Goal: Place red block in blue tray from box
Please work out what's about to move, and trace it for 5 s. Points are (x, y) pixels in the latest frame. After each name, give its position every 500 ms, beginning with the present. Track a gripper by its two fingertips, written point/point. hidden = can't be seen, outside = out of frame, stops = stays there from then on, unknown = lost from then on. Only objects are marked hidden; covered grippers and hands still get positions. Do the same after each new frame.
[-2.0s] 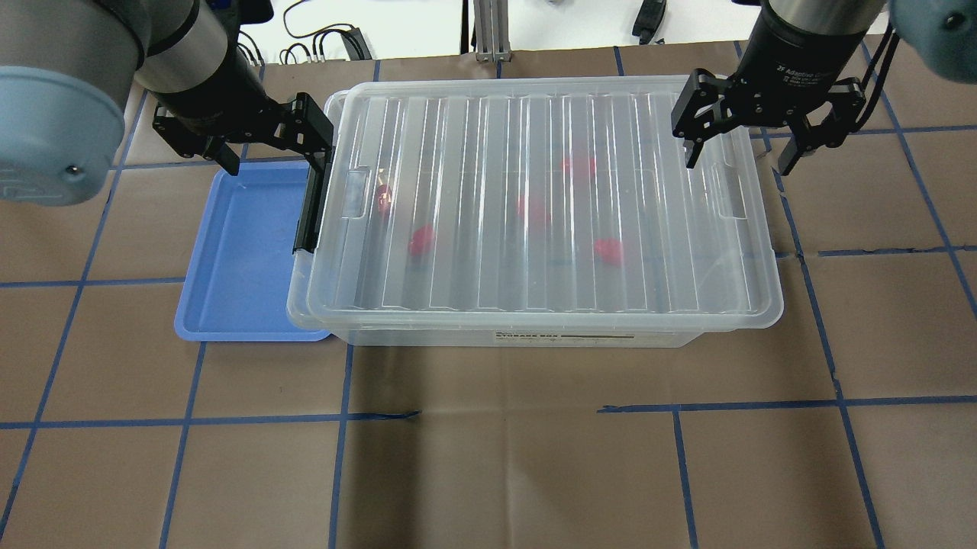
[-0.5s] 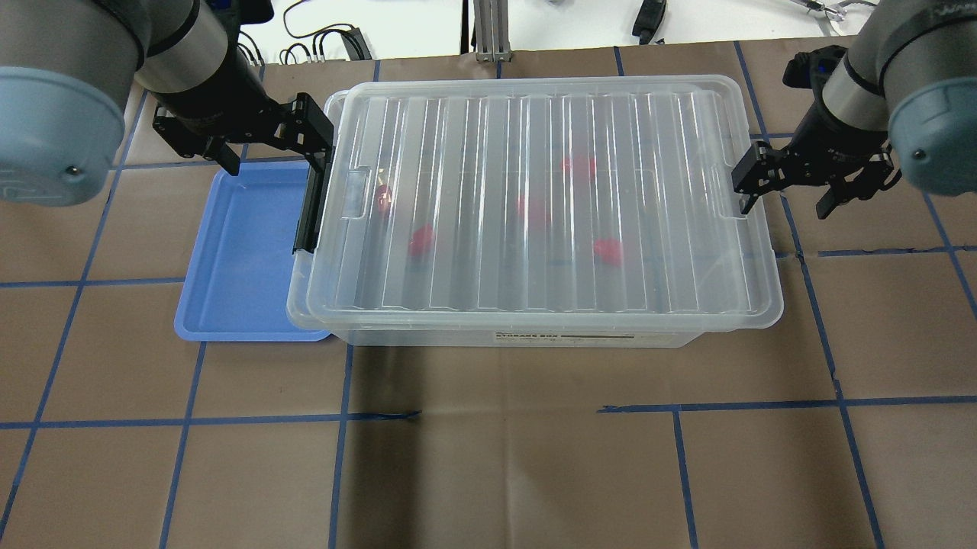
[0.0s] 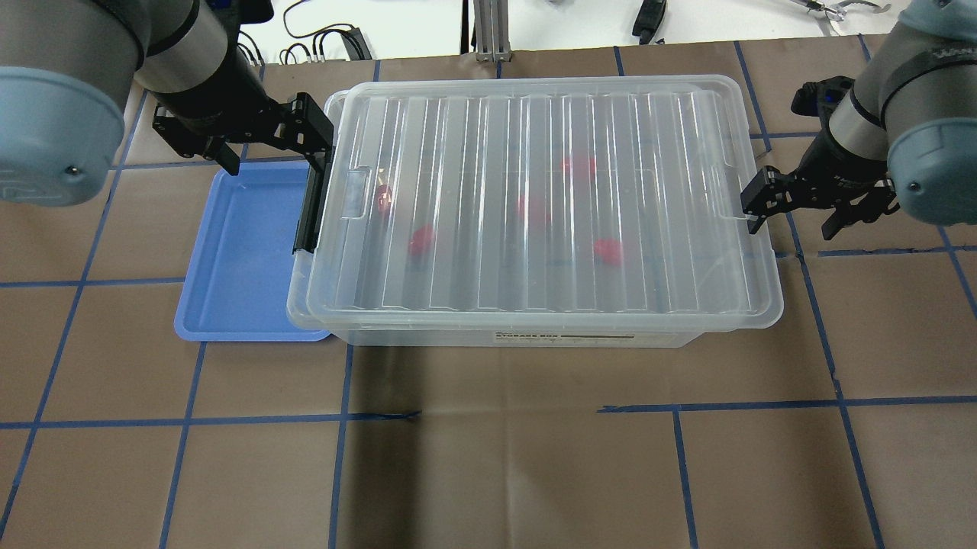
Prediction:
clear plastic box lid: (544, 200) (584, 198) (640, 197) (695, 195) (721, 195) stops
robot's left gripper: (243, 169)/(320, 166) (242, 169)/(319, 166) (242, 169)/(319, 166) (243, 171)/(320, 168) (245, 169)/(320, 173) (271, 161)/(322, 199) (325, 162)/(346, 214) (370, 176)/(385, 223) (395, 192)/(410, 234) (412, 208)/(426, 247) (418, 221)/(428, 248)
robot's right gripper: (754, 228)/(823, 234) (792, 230)/(860, 231) (846, 221)/(912, 212) (902, 224)/(972, 214) (934, 225)/outside (932, 215)/outside (876, 186)/(962, 192) (783, 153)/(870, 165) (707, 155)/(792, 167) (696, 147)/(781, 158) (695, 148)/(780, 158)

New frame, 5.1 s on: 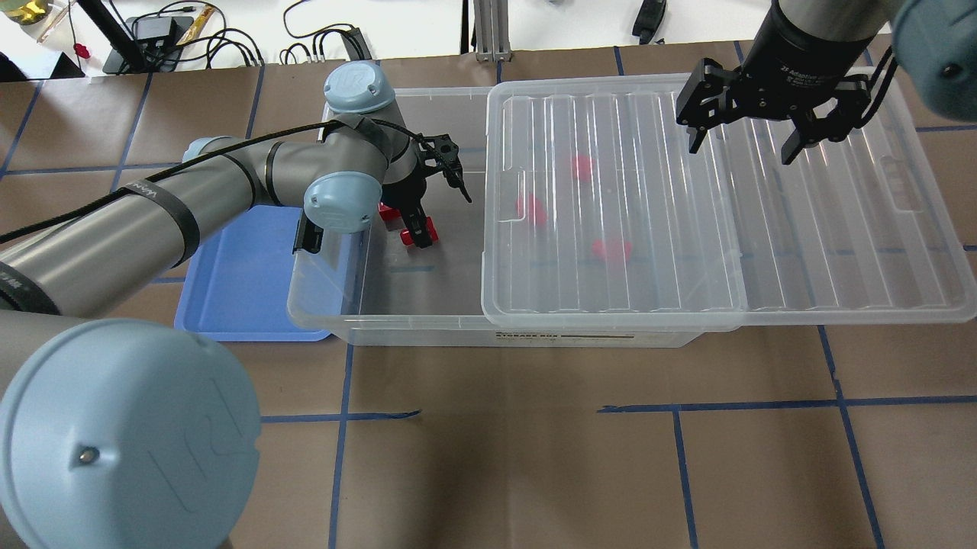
clear plastic box lid: (722, 195) (722, 195) (722, 195) (722, 195) (722, 195) (722, 195) (709, 195) (648, 198) (582, 199) (549, 200) (547, 200)
red block: (418, 232) (408, 205) (330, 175) (261, 179) (246, 199) (254, 221) (265, 232) stops
robot's left gripper: (419, 222)/(427, 246) (409, 201)/(415, 217) (341, 168)/(348, 185) (258, 173)/(261, 191) (246, 204)/(244, 220) (263, 219)/(261, 235) (262, 206)/(258, 242) (243, 182)/(242, 224) (221, 153)/(247, 192) (227, 151)/(284, 171) (243, 172)/(317, 168)
robot's right gripper: (695, 148)/(780, 158) (694, 149)/(779, 160) (731, 150)/(815, 154) (850, 150)/(932, 146) (963, 172)/outside (967, 206)/outside (934, 217)/outside (874, 225)/(940, 226) (804, 232)/(870, 236) (778, 223)/(846, 225) (786, 154)/(865, 156)

